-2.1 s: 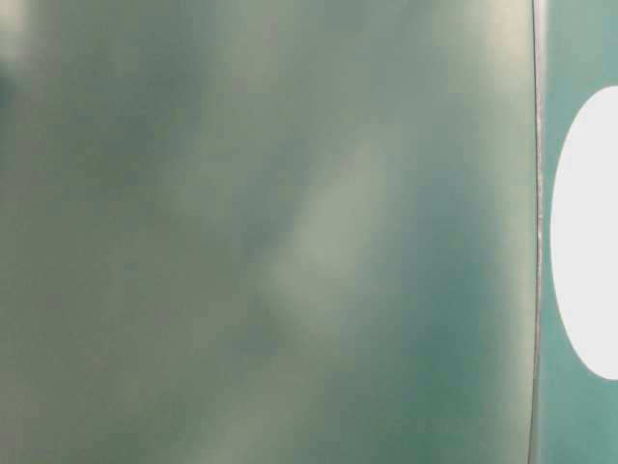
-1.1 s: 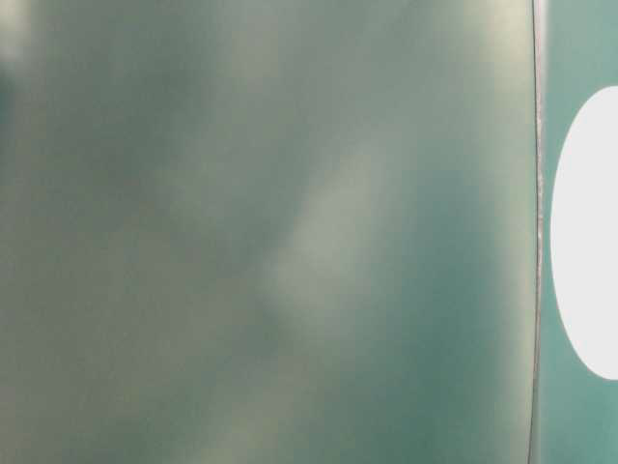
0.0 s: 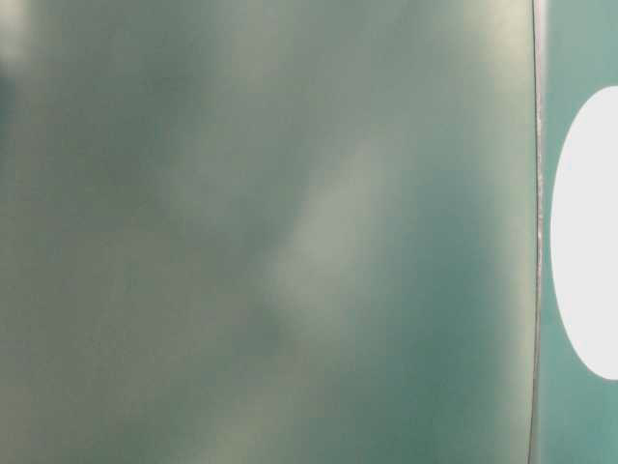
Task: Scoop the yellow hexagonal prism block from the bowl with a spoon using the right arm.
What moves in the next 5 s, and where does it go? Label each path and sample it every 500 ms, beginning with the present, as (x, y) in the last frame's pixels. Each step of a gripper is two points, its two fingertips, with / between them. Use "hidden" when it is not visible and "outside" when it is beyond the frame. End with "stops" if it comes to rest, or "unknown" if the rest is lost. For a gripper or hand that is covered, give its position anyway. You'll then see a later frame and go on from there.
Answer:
red plastic spoon: hidden hidden hidden hidden hidden hidden (476, 39) (503, 41) (529, 42) (533, 83) (551, 91)
robot's right gripper: outside outside outside outside outside outside outside outside outside/(463, 11) (463, 52)/(464, 70) (505, 58)/(500, 76)

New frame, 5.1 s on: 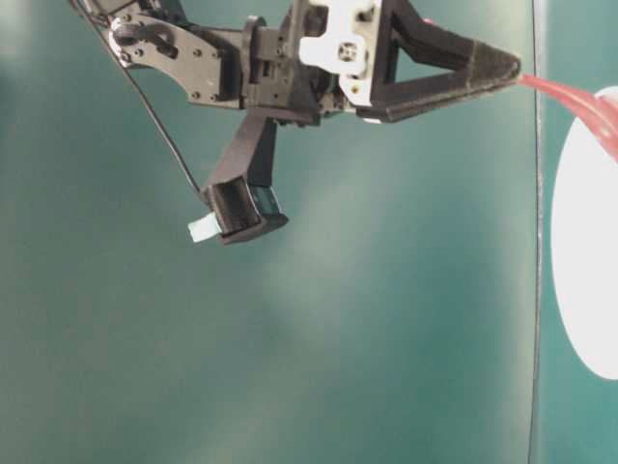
red plastic spoon: (554, 91) (562, 96) (577, 127) (593, 159) (576, 218) (577, 214) (577, 218) (560, 232) (516, 220) (458, 186) (399, 151)
yellow hexagonal block: hidden hidden hidden hidden hidden hidden hidden (579, 321) (526, 310) (462, 269) (398, 227)
robot's right gripper: (511, 63)/(505, 80) (538, 79)/(528, 96) (568, 115)/(554, 128) (574, 160)/(558, 166) (551, 220)/(537, 215) (560, 215)/(545, 208) (552, 207)/(539, 200) (531, 200)/(519, 194) (469, 197)/(465, 191) (418, 159)/(420, 158) (356, 88)/(366, 96)

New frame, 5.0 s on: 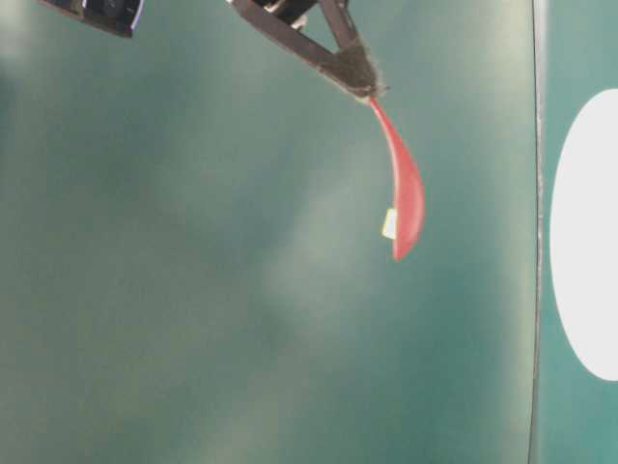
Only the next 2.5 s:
robot's right gripper: (352, 87)/(363, 96) (346, 85)/(357, 94) (337, 90)/(349, 99) (342, 86)/(354, 96) (347, 83)/(358, 92) (347, 82)/(358, 92)

